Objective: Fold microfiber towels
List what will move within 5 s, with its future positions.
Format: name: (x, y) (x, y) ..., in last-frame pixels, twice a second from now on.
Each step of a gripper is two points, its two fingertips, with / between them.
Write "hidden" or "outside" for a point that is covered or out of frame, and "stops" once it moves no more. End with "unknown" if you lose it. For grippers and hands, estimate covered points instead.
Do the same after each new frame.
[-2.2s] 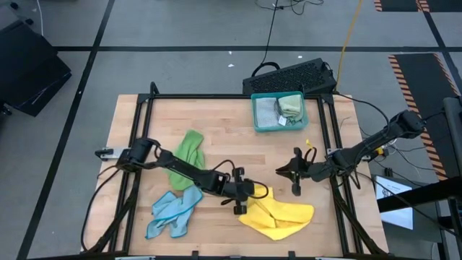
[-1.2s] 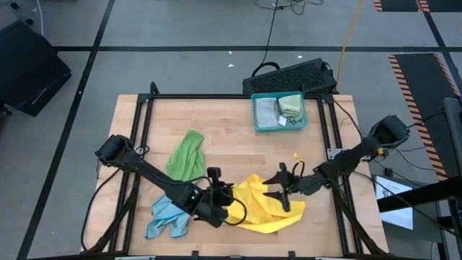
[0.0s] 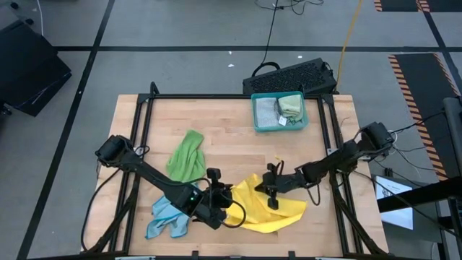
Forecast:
yellow microfiber towel: (261, 206) (259, 204) (252, 198) (252, 198) (252, 198) (253, 198) (254, 198) (256, 199) stops
robot's left gripper: (233, 184)/(233, 184) (226, 183)/(227, 183) (211, 172)/(211, 172) (211, 172)/(212, 173) (211, 173)/(211, 173) (211, 173)/(211, 173) (212, 172)/(212, 173) (218, 178)/(218, 179) (218, 180)/(218, 181) (220, 182)/(220, 183) (221, 183)/(221, 183)
robot's right gripper: (255, 190)/(255, 189) (273, 195)/(273, 194) (285, 189)/(286, 186) (284, 178)/(289, 170) (284, 176)/(291, 170) (282, 181)/(285, 176) (279, 169)/(279, 168) (283, 186)/(283, 179) (291, 201)/(290, 191) (291, 178)/(296, 173) (286, 180)/(290, 177)

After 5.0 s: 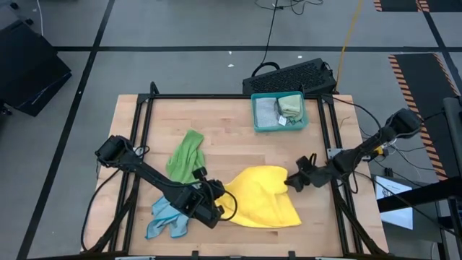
yellow microfiber towel: (259, 199) (260, 197) (261, 197) (261, 194) (263, 200) (256, 211) (256, 196) (260, 186) (256, 188) stops
robot's left gripper: (221, 183)/(221, 183) (224, 185)/(224, 186) (225, 185)/(225, 186) (225, 184)/(225, 184) (232, 198)/(232, 199) (218, 192)/(218, 192) (218, 166)/(218, 166) (225, 173)/(225, 173) (219, 186)/(219, 186) (214, 194)/(214, 194) (217, 204)/(217, 204)
robot's right gripper: (286, 180)/(290, 177) (281, 168)/(286, 165) (281, 165)/(283, 163) (277, 161)/(277, 161) (274, 173)/(274, 173) (287, 182)/(287, 182) (284, 165)/(284, 165) (283, 169)/(283, 169) (287, 182)/(287, 182) (292, 190)/(292, 190) (295, 194)/(295, 194)

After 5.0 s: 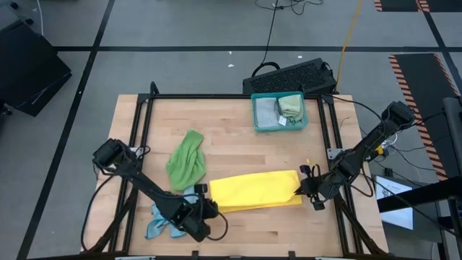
robot's left gripper: (217, 204)/(217, 204) (216, 207)/(216, 207) (217, 207)/(218, 211) (219, 204)/(219, 209) (222, 195)/(223, 200) (216, 190)/(217, 194) (215, 187)/(217, 191) (215, 176)/(216, 180) (210, 171)/(213, 181) (212, 178)/(212, 182) (213, 179)/(213, 180)
robot's right gripper: (295, 194)/(295, 194) (296, 195)/(295, 194) (299, 198)/(297, 191) (308, 204)/(305, 195) (293, 197)/(292, 189) (295, 200)/(295, 198) (297, 207)/(297, 207) (293, 209)/(293, 209) (289, 204)/(289, 204) (274, 188)/(274, 188) (243, 183)/(244, 180)

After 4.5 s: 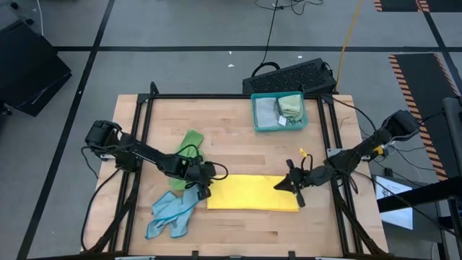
robot's left gripper: (212, 178)/(212, 182) (213, 179)/(213, 180) (214, 187)/(214, 187) (216, 187)/(216, 187) (216, 186)/(216, 188) (212, 183)/(217, 194) (211, 187)/(215, 197) (212, 193)/(213, 193) stops
robot's right gripper: (274, 188)/(274, 188) (243, 183)/(244, 180) (219, 186)/(219, 176) (218, 187)/(217, 179) (220, 184)/(220, 184) (226, 178)/(226, 177) (226, 177)/(226, 177) (226, 177)/(226, 177) (224, 186)/(220, 176) (224, 184)/(221, 177) (221, 180)/(221, 180)

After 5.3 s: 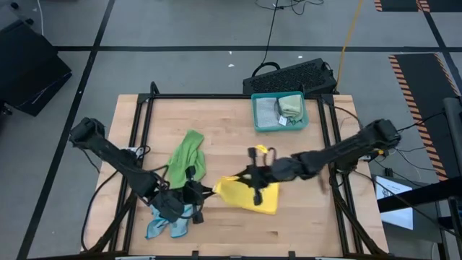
yellow microfiber towel: (248, 193) (242, 197) (239, 196) (240, 198) (240, 201) (239, 203) (240, 204) stops
robot's left gripper: (219, 190)/(219, 191) (218, 186)/(218, 186) (220, 160)/(220, 161) (222, 170)/(222, 170) (223, 192)/(223, 192) (222, 204)/(222, 205) (222, 213)/(222, 213) (222, 216)/(222, 217) (221, 217)/(221, 218) (221, 222)/(220, 228) (232, 215)/(232, 220)
robot's right gripper: (230, 178)/(230, 178) (248, 195)/(248, 195) (248, 166)/(248, 166) (247, 172)/(247, 172) (249, 191)/(249, 190) (247, 208)/(247, 208) (249, 216)/(249, 216) (249, 219)/(249, 219) (253, 226)/(252, 223) (259, 238)/(255, 229) (250, 230)/(248, 225)

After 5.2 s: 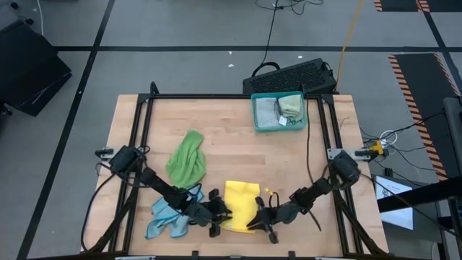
yellow microfiber towel: (240, 207) (239, 207) (239, 207) (238, 206) (238, 205) (238, 203) (236, 196) (234, 196) (229, 210) (226, 219) (226, 222)
robot's left gripper: (231, 212)/(231, 217) (234, 186)/(235, 191) (229, 174)/(231, 187) (231, 184)/(231, 190) (232, 184)/(232, 184) (233, 182)/(233, 182) (233, 176)/(233, 177) (229, 181)/(229, 181) (223, 202)/(223, 203) (217, 218)/(217, 219) (219, 222)/(218, 230)
robot's right gripper: (248, 228)/(247, 227) (253, 221)/(252, 220) (261, 193)/(261, 190) (254, 191)/(255, 184) (250, 185)/(252, 176) (251, 184)/(253, 177) (250, 182)/(250, 182) (251, 182)/(251, 182) (240, 209)/(240, 208) (238, 221)/(238, 219) (243, 227)/(241, 219)

